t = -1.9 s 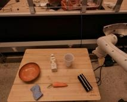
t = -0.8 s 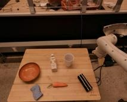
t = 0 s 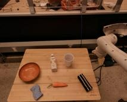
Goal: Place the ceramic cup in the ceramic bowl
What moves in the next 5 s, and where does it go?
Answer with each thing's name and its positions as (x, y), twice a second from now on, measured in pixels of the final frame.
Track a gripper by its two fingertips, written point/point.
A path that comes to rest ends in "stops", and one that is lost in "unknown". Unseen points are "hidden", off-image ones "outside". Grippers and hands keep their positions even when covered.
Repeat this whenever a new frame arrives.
robot's right gripper: (100, 65)/(93, 54) (97, 61)/(88, 51) (94, 60)/(85, 50) (92, 59)/(82, 50) (89, 58)/(79, 49) (87, 58)/(76, 50) (84, 59)/(74, 52) (82, 61)/(71, 54) (81, 62)/(70, 56) (80, 64)/(68, 59) (79, 65)/(68, 60)

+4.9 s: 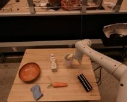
translucent plastic cup: (69, 60) (69, 60) (69, 60) (69, 60) (69, 60) (69, 60) (69, 60) (69, 60) (70, 58) (69, 57) (68, 56)
robot's right gripper: (79, 65)/(68, 60) (79, 66)/(68, 61) (79, 66)/(67, 61) (78, 66)/(67, 61) (78, 65)/(67, 61) (77, 65)/(67, 61) (77, 65)/(67, 61) (75, 65)/(68, 62) (72, 63)/(71, 63) (72, 62)/(71, 62) (71, 61)/(70, 61)

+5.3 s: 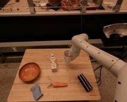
translucent plastic cup: (67, 56) (63, 56) (59, 55) (54, 56) (48, 58) (40, 60) (34, 61) (32, 62) (31, 63) (31, 63) (31, 64)
robot's right gripper: (71, 61)/(70, 61) (69, 60)/(68, 60) (65, 59)/(64, 59) (59, 61)/(58, 60) (54, 62)/(53, 62) (47, 63)/(46, 63) (40, 65)/(38, 65) (38, 65)/(36, 65) (37, 66)/(36, 66) (37, 66)/(36, 66) (37, 66)/(36, 67)

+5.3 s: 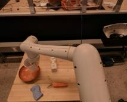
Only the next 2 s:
translucent plastic cup: (31, 64) (30, 64) (30, 69) stops
robot's right gripper: (38, 67)/(34, 67) (41, 66)/(30, 68) (42, 65)/(28, 68) (42, 65)/(28, 69) (41, 65)/(27, 69)

